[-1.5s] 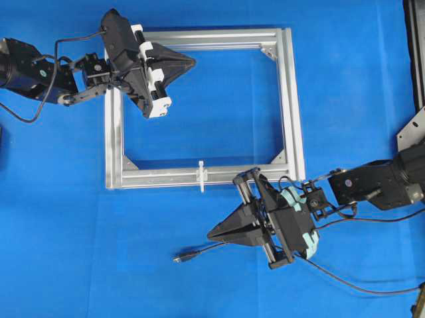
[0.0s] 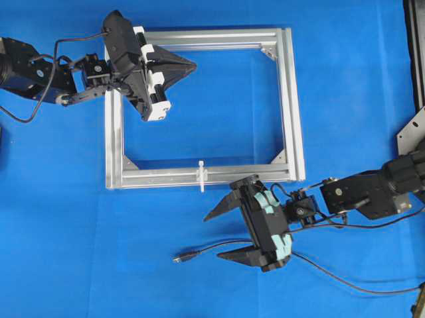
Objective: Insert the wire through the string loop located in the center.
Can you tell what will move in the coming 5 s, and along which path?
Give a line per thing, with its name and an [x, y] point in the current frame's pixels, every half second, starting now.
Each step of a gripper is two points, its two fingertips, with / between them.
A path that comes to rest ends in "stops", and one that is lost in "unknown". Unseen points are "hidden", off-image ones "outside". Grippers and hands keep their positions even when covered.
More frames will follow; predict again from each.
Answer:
black wire with USB plug: [301, 257] [301, 254] [301, 252] [301, 247] [302, 243] [303, 242] [303, 242] [303, 242] [305, 241] [319, 231] [329, 217]
robot's right gripper: [218, 262]/[206, 222] [211, 259]/[201, 221] [208, 245]/[206, 237] [208, 241]/[208, 240] [212, 239]/[212, 238] [213, 239]/[212, 238] [213, 239]/[212, 238] [213, 239]/[212, 238] [212, 239]/[212, 238] [239, 230]/[239, 229] [258, 222]/[258, 221]

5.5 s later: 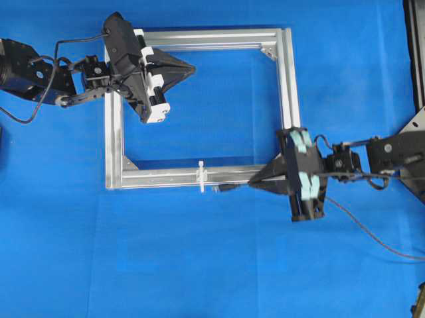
black wire with USB plug: [325, 197] [323, 189] [323, 189] [323, 189] [323, 189] [321, 189] [311, 193] [300, 196] [296, 197] stops
robot's left gripper: [191, 73]/[192, 75] [192, 73]/[193, 75] [191, 73]/[192, 75] [192, 73]/[193, 75] [191, 72]/[192, 75] [191, 73]/[192, 76] [191, 73]/[192, 75] [192, 76]/[193, 79] [196, 107]/[197, 110] [182, 174]/[182, 177] [180, 181]/[180, 184]
robot's right gripper: [251, 186]/[251, 185] [248, 172]/[248, 171] [248, 172]/[248, 171] [248, 172]/[248, 171] [248, 172]/[248, 171] [247, 172]/[247, 171] [223, 175]/[223, 174] [206, 177]/[206, 176] stops

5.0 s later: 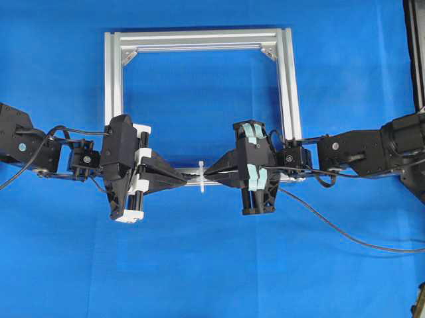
black wire with USB plug: [296, 197] [296, 197] [296, 197] [296, 197] [296, 197] [296, 197] [296, 197] [296, 197] [296, 196] [293, 198] [270, 215]
robot's left gripper: [180, 181]/[180, 184] [179, 157]/[176, 201] [183, 156]/[180, 200] [181, 157]/[180, 199] [182, 157]/[180, 199] [182, 157]/[181, 199] [182, 172]/[181, 186] [182, 175]/[182, 182] [183, 175]/[182, 181] [181, 175]/[181, 181] [134, 173]/[134, 180]
robot's right gripper: [206, 177]/[206, 176] [206, 177]/[206, 176] [206, 177]/[206, 176] [206, 177]/[206, 176] [206, 177]/[206, 176] [206, 177]/[206, 176] [206, 177]/[206, 176] [206, 177]/[206, 176] [206, 184]/[206, 169] [207, 198]/[205, 156] [208, 199]/[207, 157]

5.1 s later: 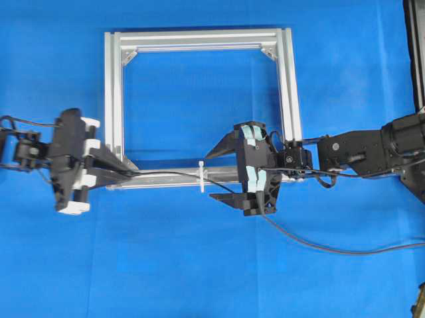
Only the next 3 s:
black wire with USB plug: [266, 218] [249, 214] [250, 214] stops
robot's left gripper: [127, 173]/[126, 179] [91, 167]/[90, 174] [87, 168]/[86, 174] [87, 158]/[82, 189] [89, 155]/[83, 192] [96, 151]/[88, 191] [99, 151]/[91, 191]
robot's right gripper: [208, 199]/[207, 157] [207, 199]/[206, 157] [207, 199]/[206, 158] [208, 199]/[206, 158] [207, 198]/[205, 155] [213, 190]/[211, 143] [214, 189]/[212, 142]

